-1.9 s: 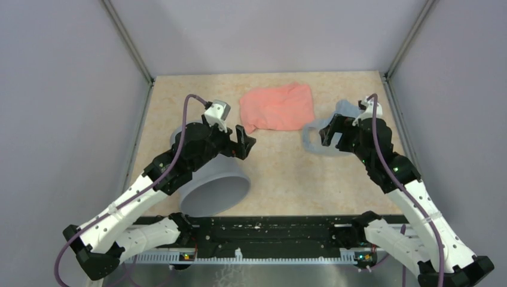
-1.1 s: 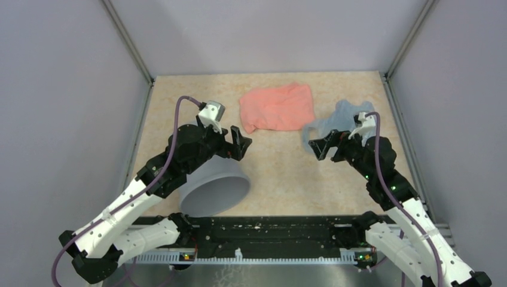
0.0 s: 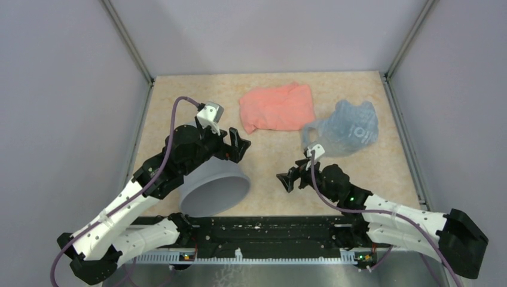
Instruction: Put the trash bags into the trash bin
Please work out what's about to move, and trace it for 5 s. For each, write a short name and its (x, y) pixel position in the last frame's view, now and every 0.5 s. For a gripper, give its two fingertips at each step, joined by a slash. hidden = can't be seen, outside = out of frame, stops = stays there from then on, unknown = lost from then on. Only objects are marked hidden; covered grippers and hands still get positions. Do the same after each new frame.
grey trash bin: (211, 172) (211, 172) (211, 172) (211, 171) (214, 169) (221, 167) (237, 163) (246, 166) (244, 154) (235, 136) (223, 127)
robot's left gripper: (228, 132)/(250, 141) (227, 130)/(249, 140) (226, 128)/(249, 138) (225, 128)/(248, 137) (224, 129)/(247, 138) (222, 124)/(245, 134) (214, 109)/(237, 121) (208, 101)/(231, 114) (193, 90)/(219, 98) (193, 109)/(216, 124) (202, 128)/(223, 143)
robot's right gripper: (278, 174)/(295, 162) (264, 186)/(279, 171) (243, 183)/(259, 167) (232, 172)/(250, 159) (242, 162)/(245, 160) (251, 157)/(252, 156) (267, 147)/(269, 147) (277, 147)/(279, 146) (273, 140)/(275, 139) (264, 122)/(265, 122) (246, 112)/(251, 111)

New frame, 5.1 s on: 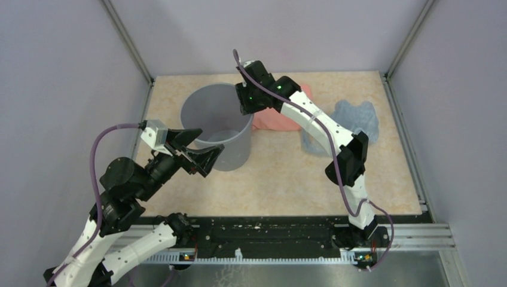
grey trash bin: (219, 125) (217, 125) (216, 125) (216, 125) (216, 125) (212, 118) (206, 113) stops
blue plastic bag: (343, 129) (343, 129) (343, 129) (343, 129) (343, 129) (343, 129) (340, 130) (325, 138) (303, 153) (292, 152) (273, 150)
robot's left gripper: (203, 129)/(224, 144) (205, 132)/(225, 146) (223, 143)/(240, 159) (239, 148)/(254, 164) (252, 151)/(268, 163) (247, 154)/(267, 162) (237, 149)/(257, 154) (250, 154)/(268, 160) (253, 163)/(269, 165) (266, 161)/(269, 161) (268, 138)/(268, 138)
robot's right gripper: (242, 111)/(249, 109) (233, 108)/(245, 105) (224, 103)/(245, 98) (248, 90)/(273, 84) (302, 124)/(329, 122) (318, 138)/(341, 141) (311, 143)/(326, 144) (301, 151)/(301, 151) (283, 169)/(283, 169) (283, 170)/(283, 170) (267, 157)/(275, 153)

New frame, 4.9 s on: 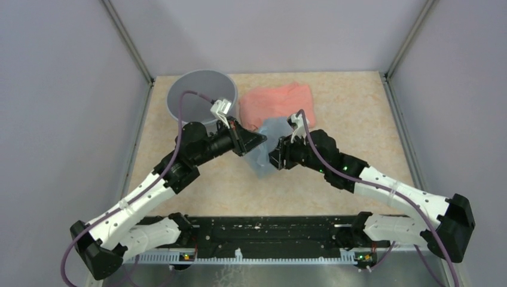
blue plastic bag: (273, 147) (271, 170) (274, 173) (276, 170) (277, 170) (279, 169) (283, 165) (291, 157) (293, 155) (297, 155) (300, 156)
robot's left gripper: (267, 136)/(267, 136) (291, 163)/(294, 164) (283, 156)/(294, 160) (252, 157)/(269, 164) (247, 163)/(264, 169) (259, 164)/(259, 164) (261, 159)/(261, 159) (254, 157)/(254, 157) (256, 162)/(256, 162) (264, 157)/(264, 157) (265, 155)/(265, 155)
robot's right gripper: (265, 156)/(272, 153) (293, 169)/(307, 166) (302, 175)/(317, 174) (304, 184)/(318, 185) (300, 180)/(314, 181) (295, 167)/(314, 164) (273, 163)/(286, 158) (300, 152)/(300, 152) (300, 146)/(313, 144) (276, 162)/(284, 152) (267, 166)/(273, 159)

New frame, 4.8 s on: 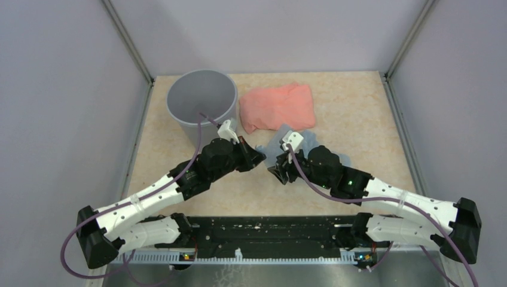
blue plastic bag: (299, 155) (300, 156) (301, 158) (301, 160) (301, 161) (300, 161) (299, 162) (298, 163) (290, 162) (285, 161) (281, 157)
robot's left gripper: (265, 155)/(265, 155) (257, 157)/(268, 157) (256, 150)/(269, 167) (265, 151)/(271, 174) (275, 153)/(278, 172) (277, 164)/(277, 164) (268, 151)/(274, 167) (273, 159)/(274, 161) (257, 151)/(257, 151) (245, 145)/(245, 145) (241, 135)/(241, 135)
robot's right gripper: (268, 167)/(276, 158) (276, 162)/(276, 162) (284, 162)/(284, 162) (286, 164)/(286, 164) (287, 165)/(287, 165) (292, 153)/(292, 153) (291, 151)/(291, 151) (287, 151)/(287, 151) (284, 150)/(306, 142) (313, 164)/(335, 166) (317, 177)/(336, 182)

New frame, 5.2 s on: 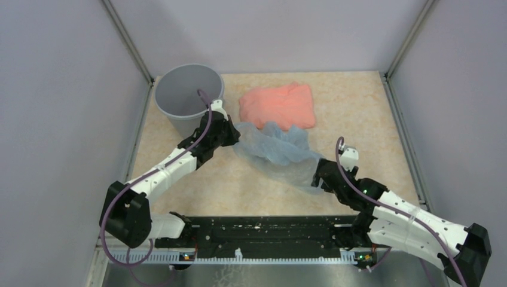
blue plastic bag: (280, 155) (289, 136) (296, 123) (302, 115) (312, 106) (296, 146) (281, 118) (290, 114) (300, 109) (309, 107) (317, 113)
robot's left gripper: (239, 133)/(239, 133) (248, 133)/(248, 133) (274, 54)/(274, 54) (291, 127)/(291, 127) (284, 60)/(284, 60) (279, 103)/(279, 103) (273, 74)/(273, 74) (258, 6)/(258, 6) (273, 147)/(273, 147) (275, 98)/(275, 98) (263, 97)/(279, 103)
robot's right gripper: (315, 175)/(334, 180) (321, 161)/(321, 161) (387, 45)/(387, 45) (302, 108)/(302, 108) (346, 74)/(346, 74) (329, 89)/(329, 89) (325, 84)/(325, 84) (426, 15)/(426, 15) (316, 149)/(316, 149) (334, 101)/(334, 101) (353, 78)/(353, 78)

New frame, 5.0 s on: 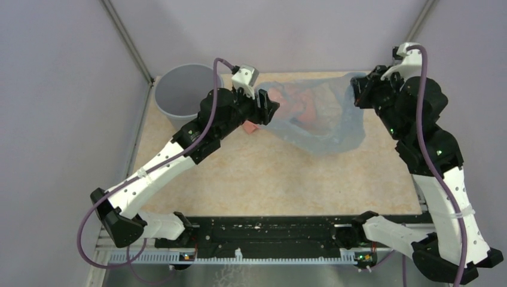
grey trash bin: (192, 105) (192, 105) (192, 105) (192, 105) (187, 111) (202, 121) (235, 135) (256, 139) (261, 140) (262, 140) (266, 140)
blue plastic bag: (317, 113) (345, 127) (345, 127) (343, 125) (341, 116) (348, 108) (366, 102) (384, 100) (388, 100) (381, 95) (384, 84)
robot's left gripper: (264, 97)/(279, 103) (236, 88)/(261, 96) (210, 89)/(231, 91) (214, 99)/(224, 100) (219, 102)/(221, 102) (231, 111)/(231, 111) (265, 133)/(265, 133) (289, 146)/(291, 147) (295, 144)/(306, 151) (285, 128)/(302, 137) (281, 106)/(300, 114)
robot's right gripper: (353, 78)/(353, 78) (353, 73)/(353, 73) (355, 72)/(355, 72) (354, 72)/(354, 72) (356, 61)/(356, 61) (374, 44)/(374, 44) (402, 30)/(402, 30) (417, 25)/(417, 25) (421, 24)/(421, 24) (422, 19)/(422, 19) (430, 8)/(430, 8)

